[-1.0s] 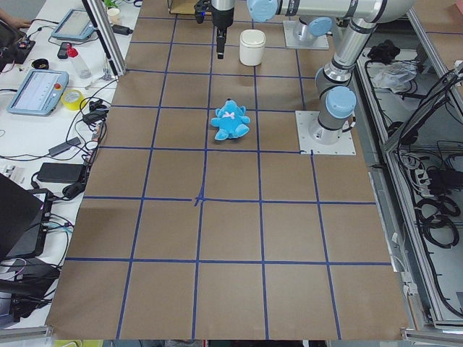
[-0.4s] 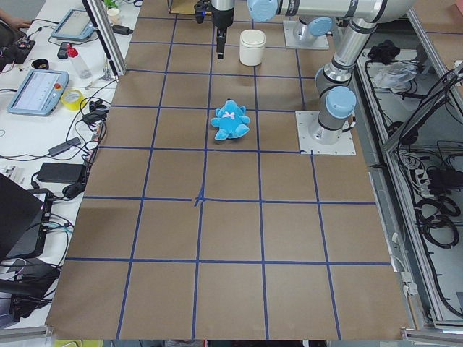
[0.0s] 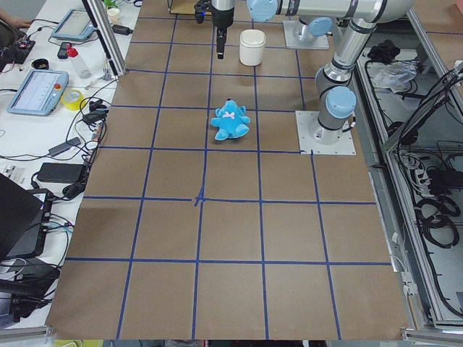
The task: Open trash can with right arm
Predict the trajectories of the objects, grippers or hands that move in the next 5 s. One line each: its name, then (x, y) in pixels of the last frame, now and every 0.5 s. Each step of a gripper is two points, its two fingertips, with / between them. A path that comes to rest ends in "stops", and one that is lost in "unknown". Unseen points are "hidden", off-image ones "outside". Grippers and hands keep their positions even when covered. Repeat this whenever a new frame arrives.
right gripper: outside outside (238, 21)/(238, 19) (247, 29)/(247, 27) (251, 33)/(251, 31) (252, 33)/(252, 32) (248, 30)/(248, 28) (236, 15)/(236, 13) (229, 6)/(229, 5) outside outside

